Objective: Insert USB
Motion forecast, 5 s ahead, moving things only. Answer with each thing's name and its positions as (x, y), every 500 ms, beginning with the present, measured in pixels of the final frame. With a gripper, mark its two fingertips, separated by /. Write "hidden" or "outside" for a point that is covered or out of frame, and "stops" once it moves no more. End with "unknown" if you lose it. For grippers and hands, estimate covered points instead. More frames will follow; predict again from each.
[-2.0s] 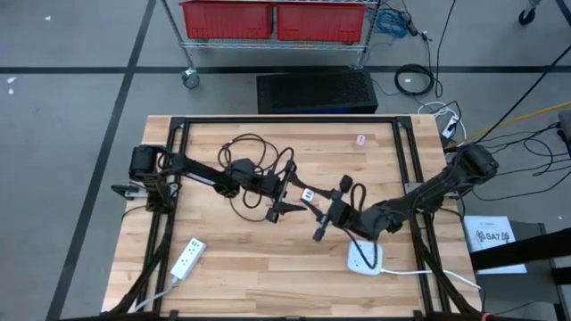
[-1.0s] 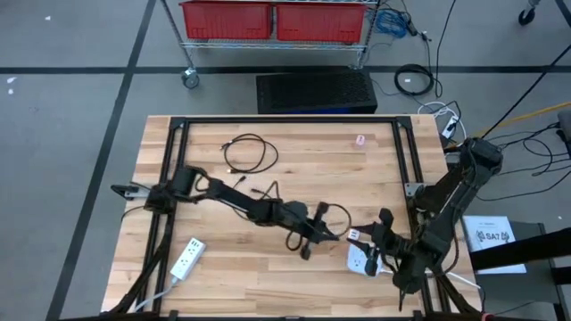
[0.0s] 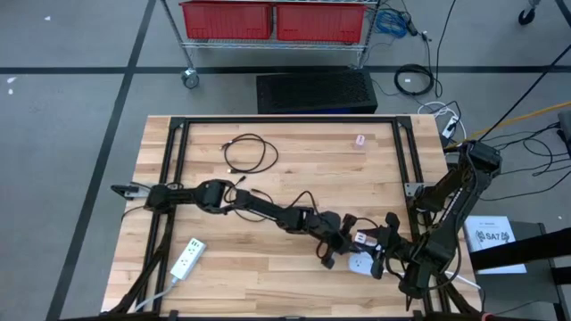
pale pink USB charger: (360, 238) (360, 239) (360, 237) (337, 224) (326, 213) (317, 213) stops
square white power strip: (365, 258) (360, 249) (342, 242) (324, 231) stops
robot's left gripper: (360, 253)/(360, 253) (348, 239)/(348, 239) (326, 233)/(326, 233) (293, 215)/(293, 215) (296, 217)/(296, 217) (297, 212)/(297, 212) stops
robot's right gripper: (355, 240)/(357, 233) (356, 242)/(358, 235) (354, 240)/(357, 232) (334, 228)/(337, 221) (315, 214)/(318, 207) (312, 216)/(314, 209) (310, 223)/(312, 216) (311, 220)/(314, 214) stops

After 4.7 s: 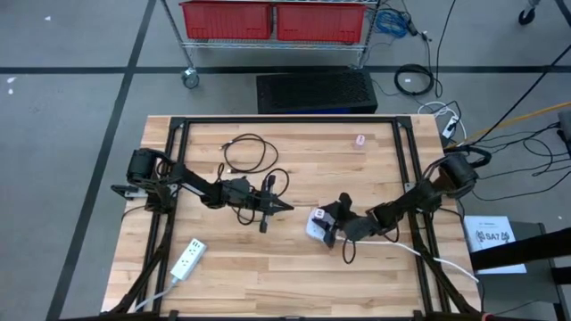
robot's left gripper: (294, 208)/(294, 208) (294, 208)/(294, 208) (294, 208)/(294, 208) (281, 199)/(281, 199) (258, 177)/(258, 177) (247, 170)/(249, 174) (242, 166)/(245, 171) (249, 167)/(249, 167) (255, 163)/(255, 163) (250, 166)/(252, 171) (255, 168)/(255, 168)

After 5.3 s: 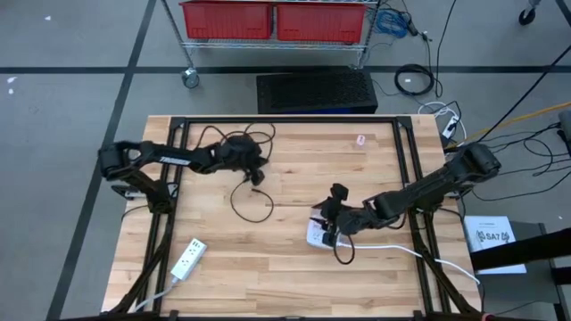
robot's left gripper: (268, 161)/(268, 161) (254, 164)/(255, 166) (258, 162)/(260, 166) (259, 165)/(261, 169) (259, 165)/(259, 165) (267, 157)/(267, 157) (253, 165)/(254, 169) (257, 169)/(258, 171) (268, 160)/(268, 160) (254, 155)/(254, 156) (249, 166)/(249, 166)
robot's right gripper: (311, 217)/(313, 208) (319, 211)/(321, 202) (318, 210)/(321, 201) (318, 211)/(321, 201) (318, 211)/(321, 201) (315, 211)/(318, 202) (313, 210)/(317, 201) (314, 210)/(317, 201) (315, 213)/(317, 204) (314, 211)/(317, 201) (312, 201)/(315, 194)

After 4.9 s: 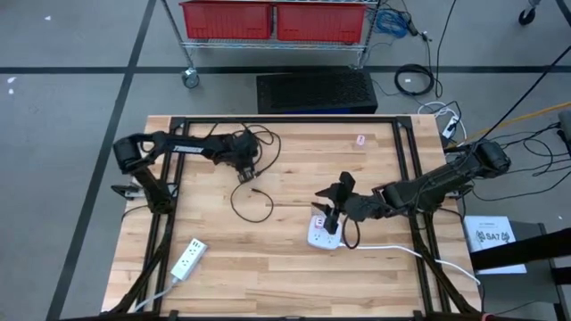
long black USB cable: (256, 152) (256, 152) (265, 161) (276, 166) (287, 170) (295, 173) (293, 176) (290, 179) stops
robot's left gripper: (246, 163)/(246, 163) (258, 173)/(258, 174) (271, 181)/(271, 181) (291, 183)/(291, 183) (309, 190)/(309, 190) (307, 190)/(308, 190) (295, 181)/(295, 181) (277, 175)/(277, 175) (285, 178)/(285, 183) stops
robot's right gripper: (312, 203)/(315, 195) (312, 203)/(315, 196) (311, 205)/(314, 198) (312, 193)/(316, 187) (315, 176)/(322, 171) (309, 168)/(317, 164) (310, 164)/(310, 164) (298, 156)/(298, 156) (289, 158)/(289, 158) (312, 168)/(317, 164) (310, 172)/(316, 168)

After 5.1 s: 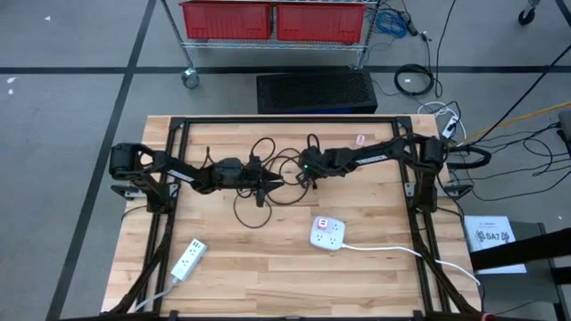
long black USB cable: (286, 179) (285, 183) (277, 173) (281, 174) (281, 175) (280, 175) (282, 181) (275, 177) stops
robot's left gripper: (284, 178)/(285, 184) (284, 178)/(285, 184) (282, 168)/(284, 172) (285, 171)/(287, 175) (285, 169)/(287, 176) (285, 170)/(287, 176) (284, 172)/(286, 179) (285, 174)/(287, 180) (286, 171)/(288, 178) (276, 170)/(278, 176) (266, 170)/(267, 175)
robot's right gripper: (311, 172)/(314, 169) (306, 168)/(306, 168) (296, 152)/(296, 152) (288, 153)/(288, 153) (308, 173)/(311, 171) (305, 176)/(310, 173) (304, 170)/(304, 170) (288, 163)/(288, 163) (285, 168)/(285, 168) (296, 180)/(296, 179) (295, 175)/(299, 171)

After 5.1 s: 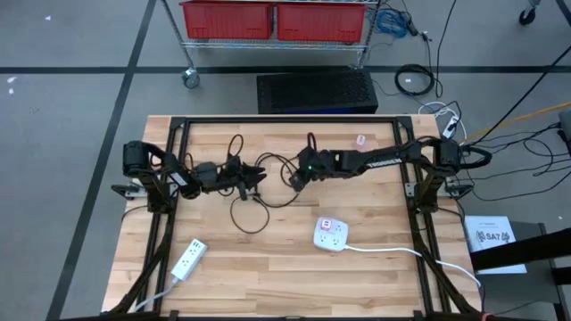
long black USB cable: (276, 180) (275, 180) (275, 180) (275, 180) (275, 183) (276, 185) (274, 189) (268, 199) (260, 209) stops
robot's left gripper: (266, 170)/(267, 176) (266, 171)/(268, 177) (266, 171)/(268, 177) (266, 171)/(268, 177) (266, 171)/(268, 176) (273, 201)/(270, 210) (253, 181)/(251, 193) (260, 177)/(258, 185) (275, 195)/(273, 201) (273, 203)/(272, 206) (273, 204)/(273, 204)
robot's right gripper: (295, 174)/(300, 170) (293, 180)/(299, 175) (294, 180)/(298, 176) (290, 183)/(297, 178) (294, 181)/(295, 180) (287, 172)/(287, 172) (294, 191)/(294, 191) (279, 206)/(279, 206) (273, 200)/(273, 200) stops

